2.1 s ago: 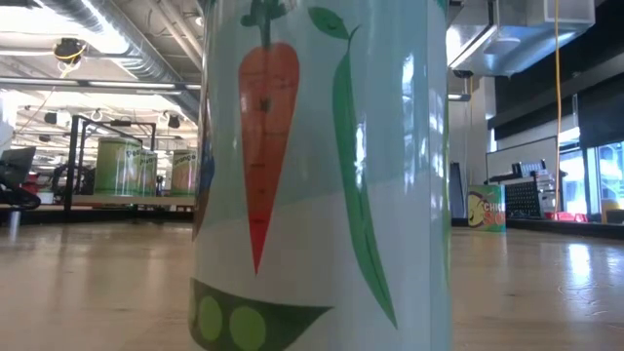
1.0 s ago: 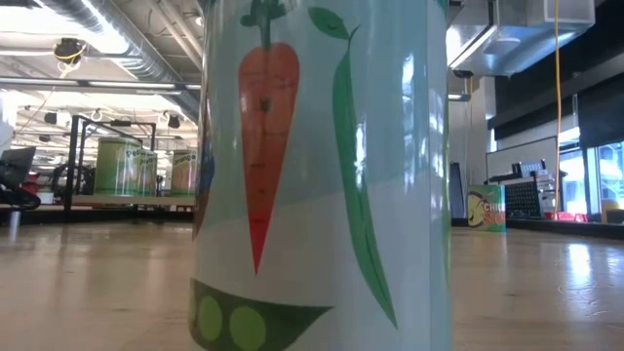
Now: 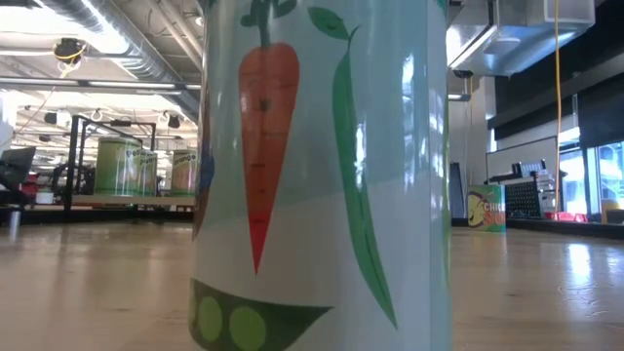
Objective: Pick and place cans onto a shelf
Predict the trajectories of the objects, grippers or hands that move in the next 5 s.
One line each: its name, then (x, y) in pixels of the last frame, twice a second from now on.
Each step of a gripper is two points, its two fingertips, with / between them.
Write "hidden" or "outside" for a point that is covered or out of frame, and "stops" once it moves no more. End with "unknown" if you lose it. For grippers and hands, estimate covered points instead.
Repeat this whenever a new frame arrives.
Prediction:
red and yellow can: hidden (62, 122) (113, 133) (163, 145) (174, 162) (171, 170) stops
robot's left gripper: outside (52, 66)/(52, 66) (163, 73)/(163, 73) (174, 111)/(174, 111) (175, 135)/(175, 135) (174, 145)/(174, 145) (175, 145)/(175, 146) (194, 123)/(195, 122) (237, 47)/(238, 44) outside outside

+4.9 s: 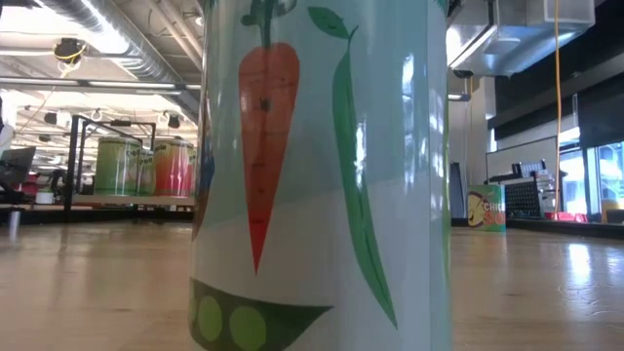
mixed vegetable can: (323, 175) (323, 175) (323, 175) (323, 175) (323, 175) (323, 175) (323, 175) (323, 175) (318, 174) (322, 154) (295, 104)
robot's right gripper: outside outside outside (337, 33)/(331, 67) (344, 56)/(340, 89) (332, 71)/(332, 101) (334, 69)/(336, 101) (336, 58)/(338, 92) (329, 65)/(331, 100) (315, 90)/(318, 122) (304, 121)/(305, 123)

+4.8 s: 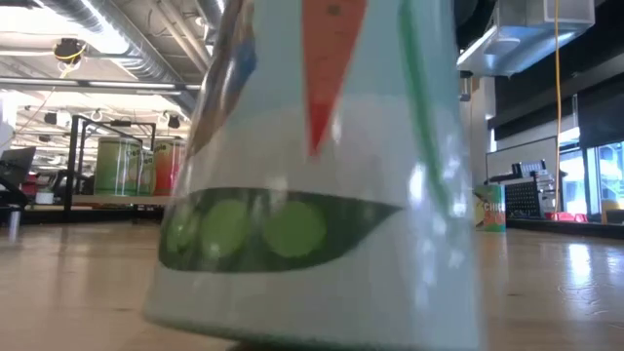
mixed vegetable can: (327, 139) (261, 56) (249, 22) (252, 79) (247, 144) (247, 173) stops
robot's left gripper: outside outside outside outside outside outside outside outside (237, 65)/(237, 65) (246, 144)/(246, 144) (249, 166)/(249, 166)
robot's right gripper: (308, 117)/(309, 121) (261, 28)/(262, 29) (263, 3)/(264, 3) (265, 70)/(265, 70) (257, 149)/(257, 149) (255, 157)/(257, 158) (252, 148)/(254, 150) (275, 42)/(275, 42) outside outside outside

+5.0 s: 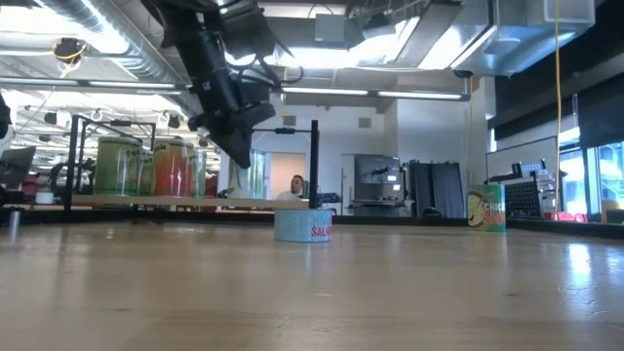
mixed vegetable can: (247, 175) (243, 176) (241, 177) (240, 177) (234, 178) stops
robot's left gripper: (249, 166)/(249, 166) (238, 168)/(238, 168) (259, 165)/(259, 165) (249, 167)/(249, 167) (239, 169)/(239, 169) (272, 108)/(272, 108) (289, 34)/(289, 34) (281, 35)/(281, 35) stops
robot's right gripper: outside outside outside outside outside (384, 11)/(384, 11) (418, 69)/(418, 69) (474, 123)/(474, 123) (469, 171)/(473, 171) (465, 185)/(469, 184) (465, 191)/(470, 191)

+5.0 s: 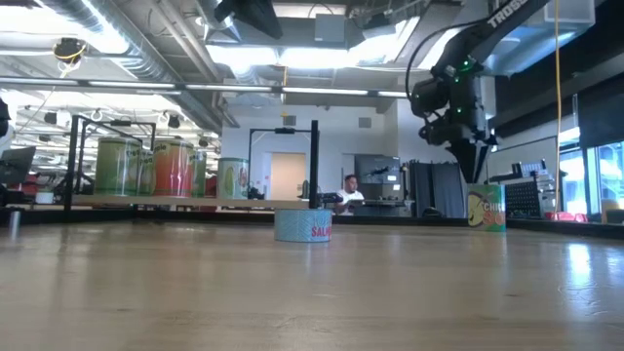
green chicken soup can: (487, 208) (487, 208) (464, 177) (406, 99) (331, 34) (263, 26) (236, 115) (232, 181) (229, 183) (224, 167) (213, 190)
robot's left gripper: (280, 37)/(280, 37) (280, 37)/(280, 37) (280, 37)/(280, 37) (264, 24)/(264, 24) (233, 20)/(233, 20) (218, 28)/(218, 28) (218, 28)/(218, 28) (218, 28)/(218, 28) (217, 28)/(217, 28) (212, 32)/(212, 32) (207, 34)/(207, 34)
robot's right gripper: (465, 191)/(470, 191) (471, 203)/(473, 202) (464, 177)/(464, 177) (406, 88)/(406, 88) outside outside (254, 98)/(254, 99) (249, 161)/(249, 161) (243, 156)/(242, 157) (232, 138)/(232, 139) (225, 134)/(224, 136)

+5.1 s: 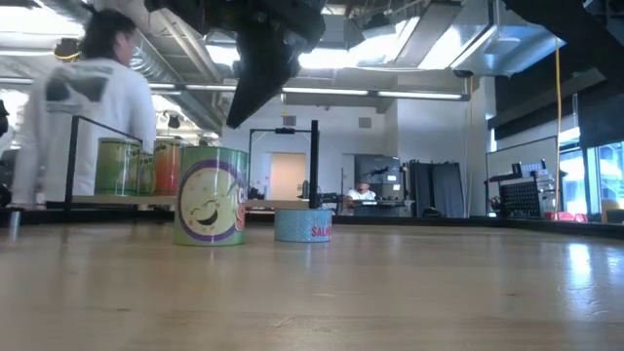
green chicken soup can: (211, 196) (211, 196) (211, 196) (211, 196) (211, 196) (211, 196) (212, 196) (211, 188) (229, 139) (232, 135) (221, 160)
robot's left gripper: (207, 34)/(207, 34) (182, 10)/(182, 10) outside (206, 34)/(199, 30) (195, 115)/(188, 113) (201, 132)/(194, 131) (193, 152)/(187, 152) (192, 164)/(191, 164) (236, 90)/(236, 90) (239, 113)/(239, 113) (239, 146)/(239, 146)
robot's right gripper: (227, 131)/(227, 133) (267, 1)/(265, 7) outside outside outside outside outside outside outside stops

